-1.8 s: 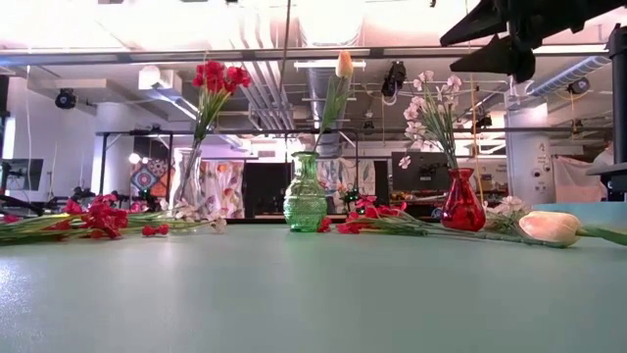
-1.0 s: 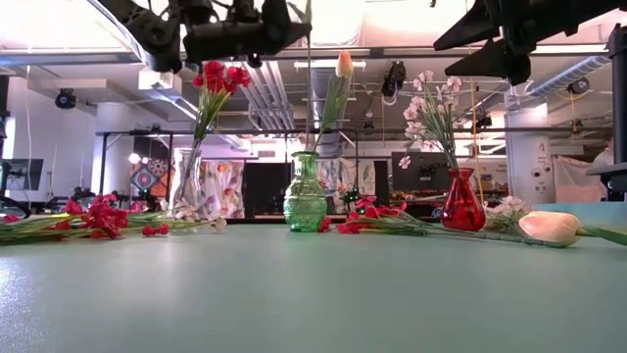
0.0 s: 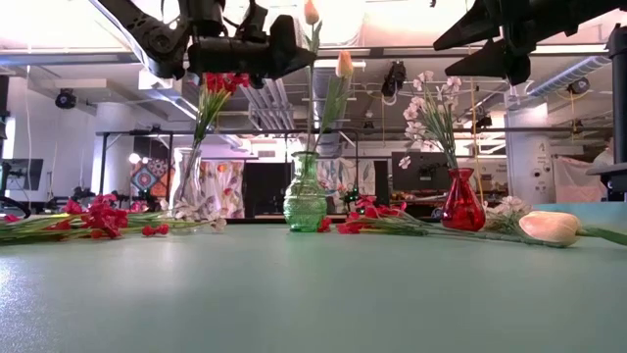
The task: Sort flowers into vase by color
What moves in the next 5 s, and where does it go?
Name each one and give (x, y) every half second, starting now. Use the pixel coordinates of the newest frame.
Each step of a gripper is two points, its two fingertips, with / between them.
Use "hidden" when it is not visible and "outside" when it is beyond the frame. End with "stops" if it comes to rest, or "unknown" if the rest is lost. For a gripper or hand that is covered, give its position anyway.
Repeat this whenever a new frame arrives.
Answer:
cream tulip: (311, 89) (322, 128) stops
red flower bunch: (57, 225) (57, 225) (57, 225) (57, 225) (57, 225) (57, 225) (53, 225) (69, 221) (106, 186) (128, 57) (148, 6)
robot's left gripper: (310, 60)/(314, 57) (305, 66)/(314, 57) (279, 42)/(281, 26) (193, 97)/(189, 69) (43, 169)/(55, 165) outside/(9, 210) outside outside (16, 181)/(16, 181) (98, 50)/(98, 50) outside
robot's right gripper: (436, 49)/(446, 71) (436, 49)/(447, 72) (422, 55)/(433, 79) (417, 85)/(432, 104) stops

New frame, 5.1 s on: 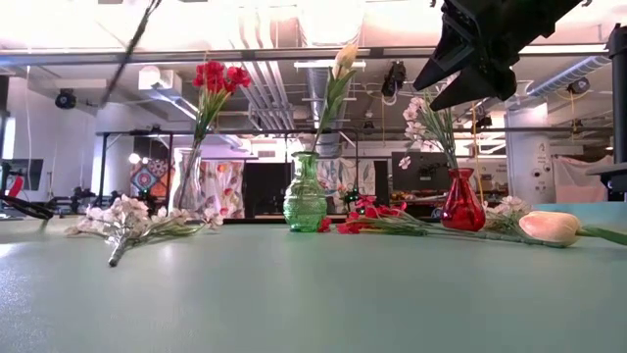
red flower bunch: (152, 6) (197, 12) (194, 27) (189, 50) (186, 80) (187, 112) (182, 122) stops
robot's left gripper: outside outside outside (189, 34)/(189, 34) (189, 57)/(189, 57) (184, 75)/(191, 71) (162, 88)/(178, 81) (148, 102)/(160, 83) (127, 121)/(136, 96) (125, 121)/(126, 90) (123, 140)/(125, 112)
robot's right gripper: (416, 88)/(431, 107) (415, 87)/(430, 106) (415, 87)/(430, 105) (414, 86)/(429, 104) (414, 86)/(429, 105) (414, 86)/(429, 105) (414, 86)/(429, 105) (416, 83)/(432, 109) (437, 90)/(450, 127) (515, 135)/(528, 169) outside

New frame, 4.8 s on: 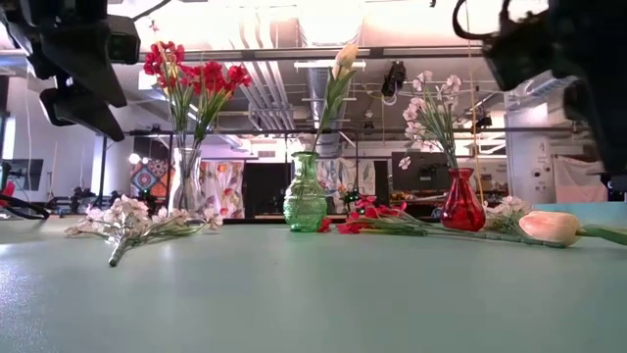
peach tulip: (594, 232) (594, 232) (592, 232) (585, 198) (527, 123) (394, 55) (317, 27) (323, 56) (322, 65) (322, 86) (322, 106)
robot's left gripper: (120, 136)/(121, 106) (124, 145)/(126, 118) (128, 147)/(131, 121) (126, 166)/(129, 148) (126, 171)/(130, 154) (140, 164)/(145, 147) stops
robot's right gripper: (617, 149)/(617, 170) outside outside outside (574, 105)/(574, 106) outside outside (331, 25)/(331, 25) (326, 34)/(327, 35) (318, 49)/(327, 55) (314, 60)/(332, 70)

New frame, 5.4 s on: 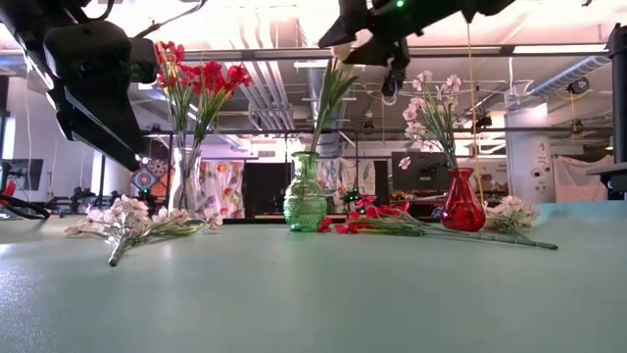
red flower bunch: (421, 227) (421, 227) (421, 227) (421, 227) (421, 227) (418, 214) (413, 192) (392, 138) (359, 63) (334, 17) (319, 17)
robot's left gripper: (136, 166)/(141, 150) (142, 162)/(147, 144) (169, 140)/(170, 115) (200, 103)/(197, 70) (200, 103)/(197, 70) (201, 116)/(199, 86) (213, 123)/(213, 93) (231, 95)/(228, 60) (254, 60)/(250, 17) outside outside
robot's right gripper: (324, 46)/(345, 61) (351, 60)/(372, 77) (387, 92)/(409, 108) (405, 176)/(429, 179) (416, 234)/(440, 226) (422, 238)/(431, 236) (435, 217)/(435, 217) (444, 123)/(444, 123) (379, 18)/(379, 18) outside (285, 1)/(285, 1)

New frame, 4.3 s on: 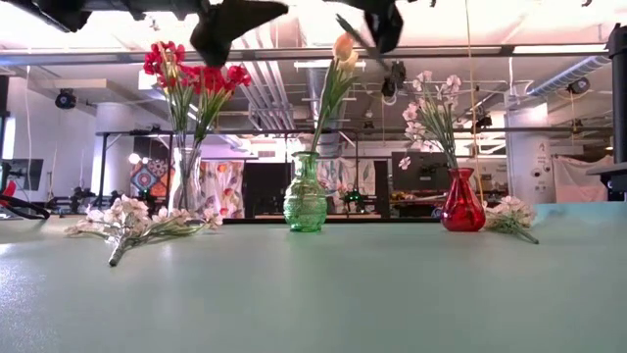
red flower bunch: (340, 18) (325, 17) (311, 16) (257, 6) (174, 14) (160, 22) (170, 38) (179, 55) (182, 71) (182, 116) (176, 115)
robot's left gripper: (284, 7)/outside outside outside outside (186, 27)/(186, 27) (172, 32)/(172, 32) (179, 45)/(179, 45) (190, 57)/(190, 57) (188, 67)/(194, 65) (175, 81)/(191, 76) (164, 81)/(182, 71)
robot's right gripper: outside (286, 9)/(286, 9) outside outside/(308, 10) outside/(315, 17) outside/(316, 20) outside/(316, 21) outside/(317, 25) outside/(318, 27) outside/(319, 31) (313, 13)/(325, 45)

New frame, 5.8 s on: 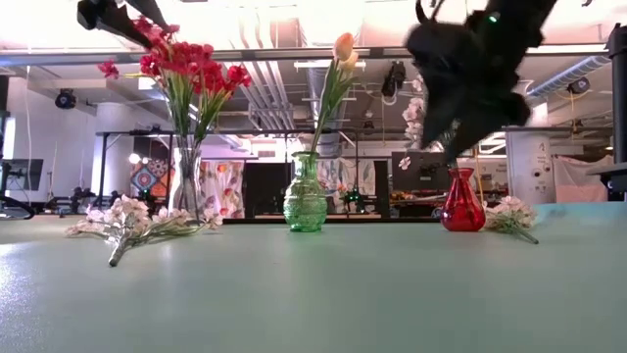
white flower bunch: (509, 220) (509, 220) (509, 220) (509, 220) (509, 220) (514, 221) (520, 223) (531, 222) (538, 222) stops
robot's left gripper: (151, 47)/(165, 30) (138, 31)/outside (62, 46)/(64, 7) (29, 40)/outside (34, 37)/outside (112, 50)/(100, 26) (136, 63)/(134, 51) (142, 61)/(141, 50) (145, 60)/(143, 50) (162, 62)/(161, 56) (170, 65)/(172, 62)
robot's right gripper: (422, 147)/(444, 159) (490, 176)/(514, 175) (484, 176)/(509, 177) (508, 191)/(537, 184) (487, 207)/(518, 202) (503, 232)/(531, 230) (535, 238)/(552, 235) (619, 242)/(619, 242) outside (582, 213)/(607, 213) (556, 240)/(577, 236)

